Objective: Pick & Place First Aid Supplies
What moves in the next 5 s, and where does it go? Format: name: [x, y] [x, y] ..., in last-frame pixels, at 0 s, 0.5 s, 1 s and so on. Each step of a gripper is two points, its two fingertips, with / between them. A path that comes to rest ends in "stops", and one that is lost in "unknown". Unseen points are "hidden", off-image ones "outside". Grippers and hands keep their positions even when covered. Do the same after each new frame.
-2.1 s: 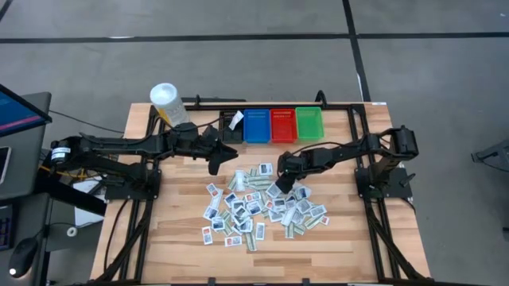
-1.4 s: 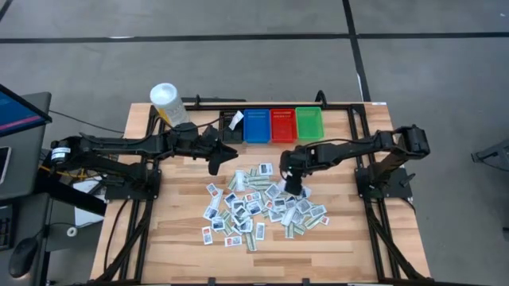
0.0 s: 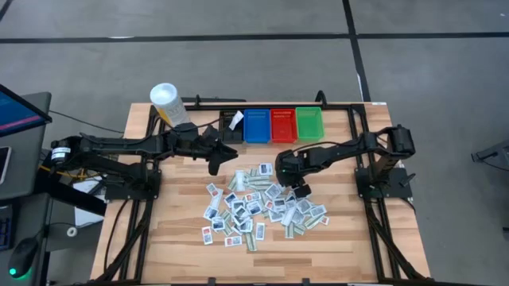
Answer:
printed bandage strip: [260, 183] [260, 183] [260, 183] [260, 183] [260, 183] [260, 183] [260, 182] [261, 181] [263, 177] [264, 165] [260, 152]
robot's left gripper: [237, 152]/[237, 156] [237, 154]/[237, 158] [237, 154]/[238, 158] [237, 154]/[238, 158] [237, 154]/[238, 158] [237, 154]/[238, 158] [237, 154]/[238, 158] [237, 154]/[238, 157] [237, 153]/[238, 157] [238, 151]/[238, 154] [240, 141]/[241, 146]
robot's right gripper: [288, 182]/[285, 176] [287, 182]/[286, 177] [287, 180]/[287, 179] [280, 179]/[281, 176] [273, 181]/[274, 174] [278, 179]/[277, 170] [282, 182]/[280, 174] [282, 179]/[281, 176] [281, 172]/[281, 172] [271, 163]/[271, 163] [255, 146]/[255, 145]

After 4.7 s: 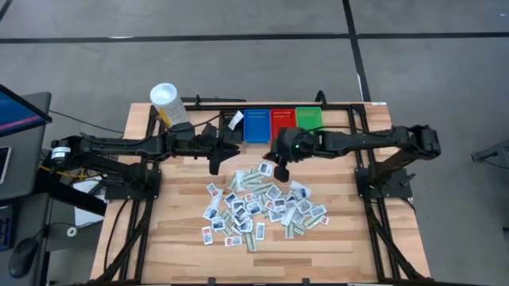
printed bandage strip: [264, 158] [257, 149] [253, 143] [251, 142] [250, 140] [248, 135] [245, 131] [242, 128] [237, 125] stops
robot's left gripper: [239, 148]/[240, 152] [241, 138]/[241, 143] [240, 136]/[241, 141] [247, 137]/[247, 147] [254, 132]/[254, 142] [255, 136]/[256, 139] [253, 135]/[253, 135] [234, 119]/[234, 119] [230, 121]/[231, 121] [232, 124]/[233, 125] [234, 155]/[234, 156]
robot's right gripper: [262, 156]/[262, 156] [254, 145]/[254, 145] [254, 146]/[254, 146] [253, 145]/[253, 144] [253, 145]/[253, 144] [253, 145]/[253, 144] [255, 147]/[256, 143] [260, 150]/[264, 143] [260, 157]/[263, 151] stops

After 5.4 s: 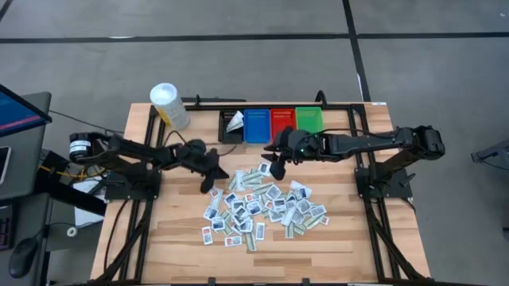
printed bandage strip: [234, 182] [234, 182] [234, 182] [234, 182] [233, 182] [233, 182] [233, 182] [232, 180] [230, 176] [228, 166] [227, 152]
robot's left gripper: [229, 178]/[229, 178] [229, 174]/[230, 177] [234, 180]/[234, 184] [233, 181]/[234, 184] [231, 179]/[231, 180] [231, 173]/[232, 178] [228, 176]/[230, 185] [228, 179]/[228, 180] [226, 177]/[226, 177] [226, 165]/[226, 165] [224, 146]/[224, 147]

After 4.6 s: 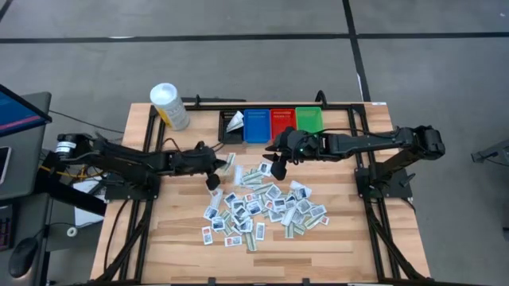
printed bandage strip: [228, 164] [226, 149] [224, 132] [225, 121] [230, 118] [230, 119] [232, 128] [233, 137] stops
robot's left gripper: [226, 162]/[226, 162] [224, 146]/[224, 146] [221, 133]/[221, 133] [222, 117]/[222, 117] [227, 121]/[227, 121] [227, 122]/[227, 122] [227, 119]/[229, 122] [229, 124]/[231, 126] [238, 162]/[237, 166] stops

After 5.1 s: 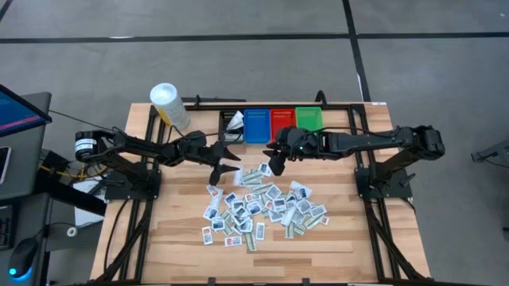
white bandage strip: [239, 176] [239, 176] [240, 176] [241, 176] [240, 176] [240, 174] [241, 168] [240, 152] [234, 159] [233, 155] [234, 132]
robot's left gripper: [240, 161]/[239, 169] [239, 166]/[238, 174] [239, 174]/[238, 182] [238, 177]/[238, 181] [238, 176]/[238, 177] [239, 176]/[239, 176] [242, 168]/[242, 169] [239, 150]/[239, 151] [228, 165]/[228, 166] [231, 158]/[231, 159] [232, 127]/[232, 128]

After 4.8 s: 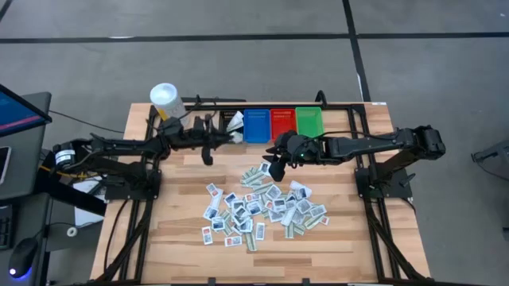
white bandage strip: [236, 137] [231, 124] [230, 121] [232, 129] [234, 133] stops
robot's left gripper: [233, 135]/[233, 136] [230, 120]/[231, 120] [227, 118]/[227, 119] [230, 123]/[233, 126] [230, 122]/[233, 127] [226, 131]/[229, 135] [225, 132]/[228, 136] [233, 132]/[235, 137] [240, 150]/[241, 156] [234, 167]/[234, 173] [227, 175]/[226, 180]
robot's right gripper: [263, 155]/[266, 150] [264, 153]/[267, 148] [265, 149]/[268, 144] [264, 149]/[268, 144] [264, 149]/[268, 144] [264, 149]/[268, 144] [264, 150]/[267, 145] [264, 151]/[267, 146] [264, 155]/[267, 150] [263, 163]/[266, 158] [260, 168]/[263, 162]

